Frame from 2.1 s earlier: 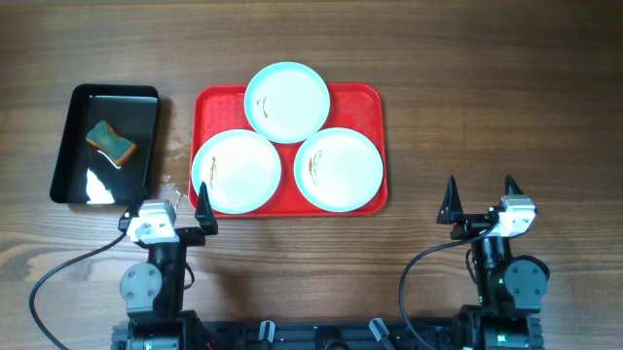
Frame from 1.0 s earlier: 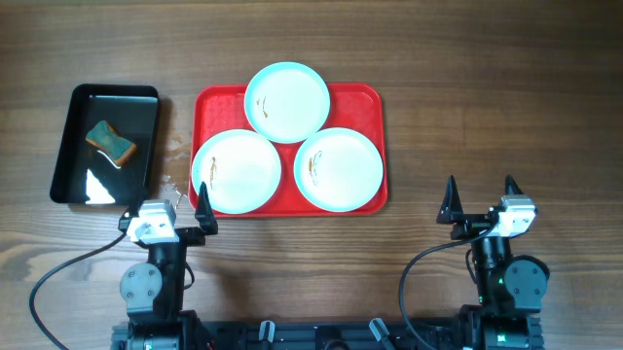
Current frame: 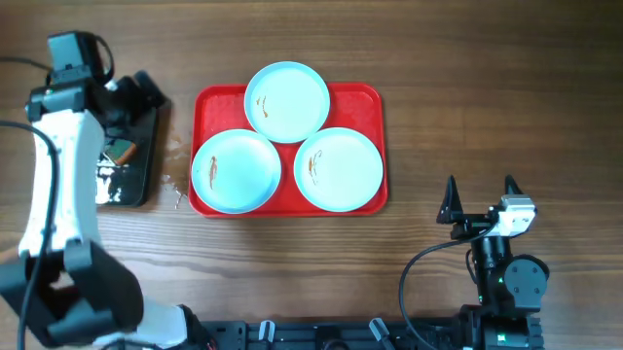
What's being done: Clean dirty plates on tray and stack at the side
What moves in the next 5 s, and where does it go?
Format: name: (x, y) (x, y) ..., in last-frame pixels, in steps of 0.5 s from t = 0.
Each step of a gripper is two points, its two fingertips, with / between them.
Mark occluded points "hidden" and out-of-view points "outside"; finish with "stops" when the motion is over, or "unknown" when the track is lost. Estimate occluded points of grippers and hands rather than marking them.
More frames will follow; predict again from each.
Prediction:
robot's left gripper: (123, 124)/(162, 94) (120, 155)/(136, 138) (109, 164)/(139, 133) (100, 144)/(124, 120) (107, 137)/(109, 135) (108, 141)/(112, 137) (116, 152)/(128, 139) (122, 161)/(136, 144) (99, 155)/(123, 128) (94, 164)/(125, 131) (113, 159)/(134, 134)

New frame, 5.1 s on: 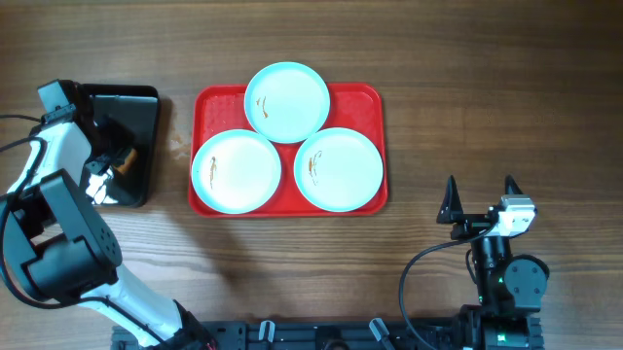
green and orange sponge: (116, 152) (116, 153) (104, 139) (95, 127) (100, 127) (104, 127) (105, 129) (104, 129) (99, 129) (94, 125) (94, 125)
robot's left gripper: (113, 155)/(130, 135) (113, 158)/(123, 146) (112, 155)/(119, 147) (89, 96)/(89, 96) (99, 110)/(99, 110) (111, 127)/(111, 126) (110, 126)/(110, 126) (110, 128)/(110, 128) (105, 129)/(105, 129) (100, 124)/(100, 124) (100, 125)/(100, 125)
robot's right gripper: (451, 177)/(505, 176) (451, 177)/(505, 176) (451, 177)/(505, 176) (451, 177)/(505, 176) (451, 177)/(505, 176) (451, 177)/(505, 176) (435, 190)/(438, 181) (241, 152)/(276, 134) (242, 154)/(277, 145) (263, 146)/(283, 141) (274, 156)/(281, 155)

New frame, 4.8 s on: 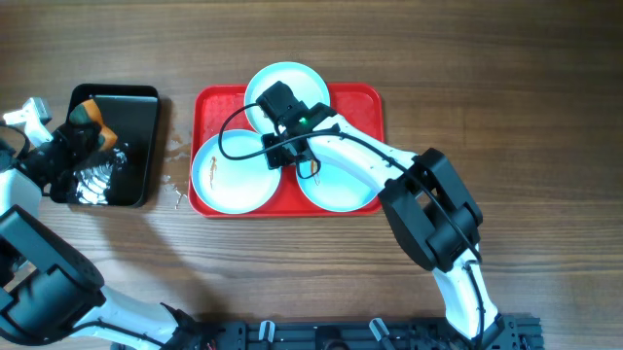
green and orange sponge: (94, 125) (96, 126) (104, 128) (104, 124) (102, 115) (103, 129) (97, 112) (45, 57) (58, 77) (78, 119) (184, 144)
robot's left gripper: (100, 125)/(100, 125) (100, 124)/(100, 124) (110, 125)/(110, 125) (82, 85)/(82, 85) (76, 70)/(76, 70) (78, 87)/(78, 87) (84, 79)/(84, 79) (54, 64)/(55, 64) (63, 75)/(63, 75) (81, 114)/(81, 114) (189, 144)/(189, 144)
robot's right gripper: (269, 158)/(287, 153) (271, 160)/(276, 159) (274, 159)/(275, 158) (274, 159)/(275, 159) (275, 159)/(275, 159) (275, 159)/(275, 159) (275, 159)/(275, 159) (275, 159)/(275, 159) (275, 160)/(276, 159) (275, 160)/(276, 159) (281, 158)/(281, 158)

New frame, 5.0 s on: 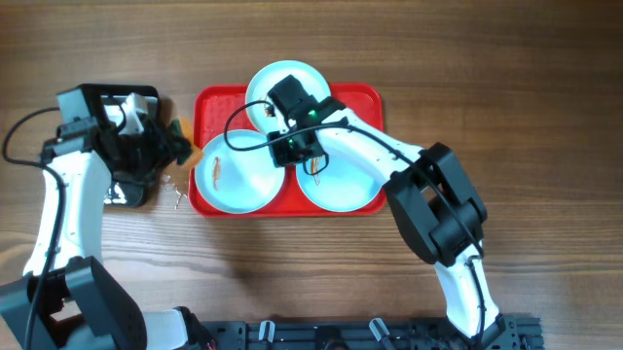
green and orange sponge: (184, 144) (225, 159) (237, 167) (222, 165) (228, 164) (201, 162) (204, 166) stops
light blue plate: (239, 171) (248, 171) (248, 171) (246, 171) (247, 171) (265, 149) (294, 116) hidden hidden (345, 120) (444, 108)
robot's left gripper: (189, 144)/(189, 144) (233, 158)/(233, 158) (246, 170)/(246, 170) (226, 162)/(226, 162) (234, 172)/(234, 172) (197, 157)/(197, 157) (202, 161)/(202, 161) stops
robot's right gripper: (281, 158)/(281, 158) (289, 159)/(289, 159) (288, 159)/(288, 159) (286, 160)/(287, 159) (287, 159)/(287, 159) (298, 148)/(298, 148) (316, 106)/(316, 106) (316, 104)/(316, 104) (317, 101)/(317, 101) (405, 80)/(405, 80) (483, 126)/(494, 136)

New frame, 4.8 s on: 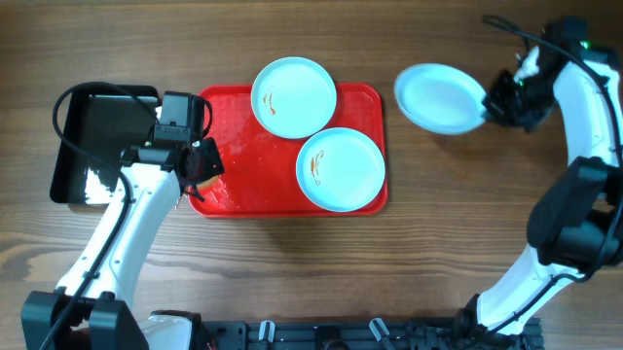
green and orange sponge: (204, 167) (207, 165) (208, 165) (209, 162) (212, 161) (216, 164) (221, 162) (236, 158) (222, 161) (229, 141) (215, 140)
light blue plate: (441, 98) (448, 122) stops
pale mint plate: (294, 97) (294, 97) (294, 97) (262, 128) (241, 151) (240, 157) (242, 157) (243, 158) stops
robot's left gripper: (202, 163)/(203, 163) (204, 159)/(205, 159) (208, 159)/(208, 159) (208, 158)/(208, 158) (212, 157)/(212, 157) (214, 161)/(214, 161) (217, 160)/(217, 160) (243, 153)/(243, 153) (218, 162)/(218, 161) (228, 138)/(228, 138) (214, 158)/(214, 158)
robot's right gripper: (485, 118)/(486, 118) (369, 97)/(400, 106) (317, 93)/(344, 96) (318, 104)/(321, 104) (270, 151)/(280, 151) (274, 137)/(284, 133) (279, 146)/(280, 146) (285, 152)/(285, 152) stops

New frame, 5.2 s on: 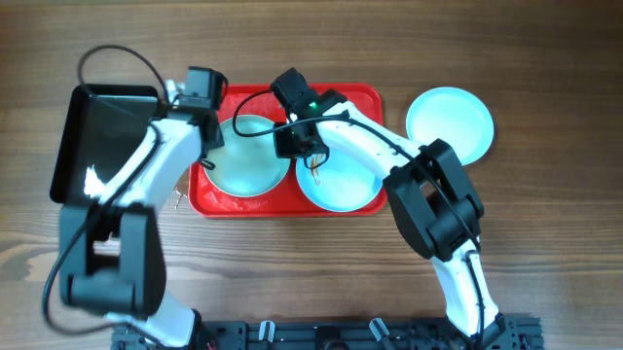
pale mint plate: (247, 156) (282, 78) (333, 65) (395, 96) (446, 121) (450, 124) stops
light blue plate: (341, 169) (341, 169) (341, 169) (341, 169) (341, 169) (341, 169) (341, 169) (329, 166) (309, 160) (289, 154) (281, 154)
robot's left gripper: (192, 139)/(192, 139) (205, 138)/(206, 137) (209, 138)/(209, 138) (209, 141)/(209, 141) (209, 140)/(209, 140) (213, 138)/(213, 138) stops
robot's right gripper: (289, 151)/(289, 151) (347, 62)/(348, 62) (344, 36)/(344, 35) (477, 85)/(477, 85) (467, 116)/(496, 136) (349, 165)/(394, 175) (360, 182)/(377, 188) (371, 186)/(386, 190) (369, 187)/(384, 192) (324, 174)/(336, 176) (315, 138)/(335, 135)

